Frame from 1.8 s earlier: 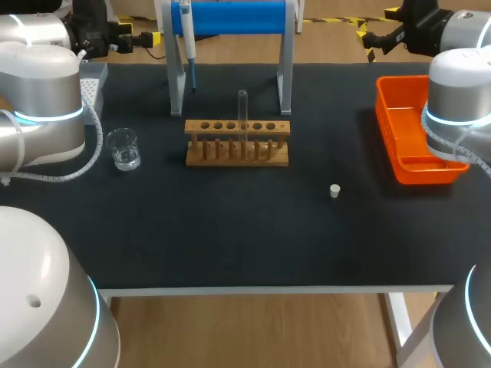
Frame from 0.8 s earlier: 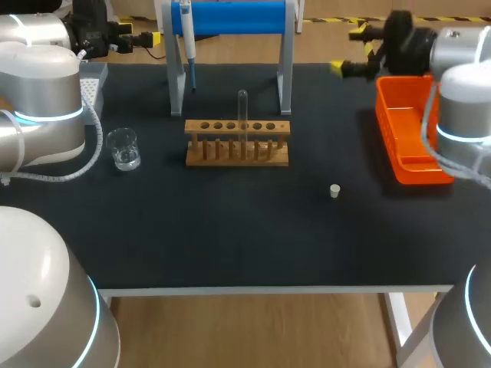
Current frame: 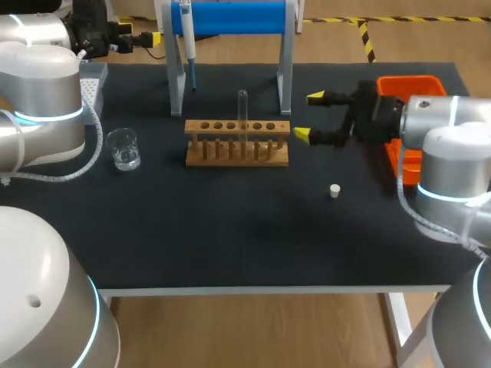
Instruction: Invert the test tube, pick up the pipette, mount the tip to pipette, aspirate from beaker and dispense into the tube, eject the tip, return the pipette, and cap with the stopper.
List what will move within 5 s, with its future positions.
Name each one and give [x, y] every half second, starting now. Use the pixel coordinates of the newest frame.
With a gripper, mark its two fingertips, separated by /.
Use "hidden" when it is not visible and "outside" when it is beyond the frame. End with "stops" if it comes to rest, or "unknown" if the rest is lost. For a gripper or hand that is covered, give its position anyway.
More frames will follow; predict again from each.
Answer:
robot's left gripper: [133, 27]/[158, 35] [133, 27]/[158, 35] [163, 52]/[189, 64] [195, 100]/[225, 118] [188, 113]/[218, 132] [185, 111]/[213, 130] stops
robot's right gripper: [293, 128]/[304, 100] [290, 128]/[302, 101] [290, 128]/[303, 101] [290, 128]/[303, 100] [290, 128]/[302, 100] [290, 128]/[302, 101] [285, 121]/[296, 93] [270, 112]/[275, 82] [255, 111]/[254, 83] [242, 112]/[236, 87] [235, 114]/[229, 98]

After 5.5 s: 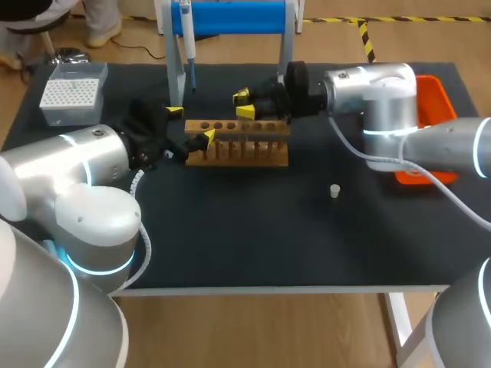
clear glass test tube: [243, 124] [245, 122] [245, 117] [245, 112] [247, 105] [254, 101] [259, 101] [262, 100] [267, 100] [270, 103] [272, 104]
robot's right gripper: [234, 111]/[230, 101] [235, 107]/[234, 102] [236, 102]/[234, 96] [235, 96]/[234, 90] [237, 88]/[235, 82] [245, 80]/[243, 73] [251, 81]/[250, 75] [252, 77]/[251, 72] [254, 70]/[253, 70] [255, 68]/[255, 72] [255, 73]/[255, 79]

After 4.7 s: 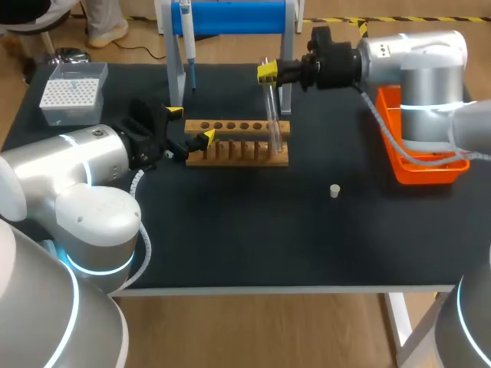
robot's left gripper: [184, 111]/[212, 130] [184, 111]/[212, 131] [184, 111]/[212, 131] [184, 111]/[212, 131] [184, 111]/[212, 131] [196, 94]/[220, 126] [198, 91]/[212, 131] [196, 84]/[205, 127] [206, 83]/[213, 126] [207, 89]/[212, 127] [233, 96]/[230, 127]

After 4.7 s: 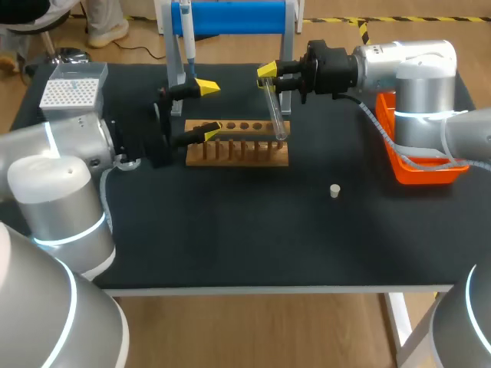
robot's left gripper: [219, 91]/[221, 125] [239, 99]/[236, 130] [265, 104]/[262, 135] [289, 107]/[284, 139] [286, 103]/[281, 134] [284, 103]/[280, 127] [287, 107]/[283, 128] [286, 115]/[284, 122] stops
robot's right gripper: [255, 75]/[255, 82] [255, 75]/[255, 82] [255, 75]/[255, 82] [255, 75]/[255, 82] [255, 75]/[255, 82] [255, 75]/[255, 82] [255, 75]/[255, 82] [255, 74]/[255, 81] [256, 64]/[255, 91] [297, 60]/[294, 76] [306, 72]/[302, 67]

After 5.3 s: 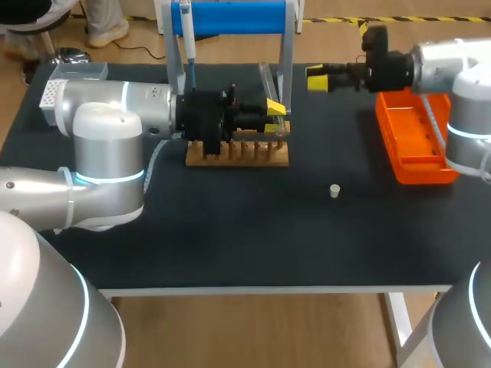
clear glass test tube: [272, 100] [272, 100] [272, 100] [272, 100] [272, 100] [273, 96] [275, 90] [276, 84] [273, 84] [270, 85] [266, 86]
robot's left gripper: [286, 115]/[284, 122] [286, 115]/[284, 122] [286, 115]/[284, 122] [286, 115]/[284, 122] [286, 115]/[284, 122] [286, 115]/[284, 122] [285, 104]/[284, 113] [286, 80]/[285, 90] [286, 81]/[285, 91] [284, 73]/[283, 83] [278, 59]/[277, 66]
robot's right gripper: [305, 82]/[303, 73] [306, 137]/[308, 111] [295, 151]/[303, 125] [281, 151]/[290, 125] [273, 153]/[285, 128] stops

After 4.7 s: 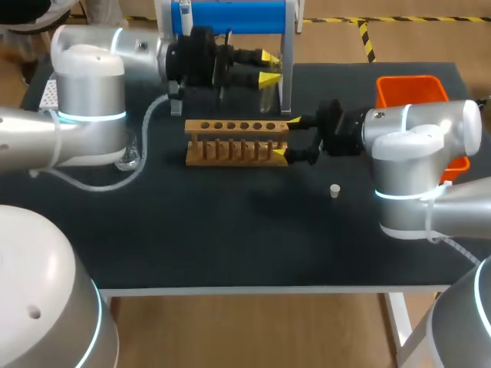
clear glass test tube: [269, 85] [263, 87] [257, 90] [251, 92] [249, 94] [249, 97] [248, 97] [247, 97] [246, 101] [245, 106] [245, 109]
robot's left gripper: [282, 65]/[281, 74] [275, 58]/[274, 65] [265, 66]/[265, 73] [260, 66]/[261, 72] [259, 69]/[259, 76] [258, 77]/[258, 83] [256, 77]/[256, 83] [254, 78]/[255, 84] [253, 82]/[254, 89] [251, 86]/[252, 92] [251, 90]/[253, 96]

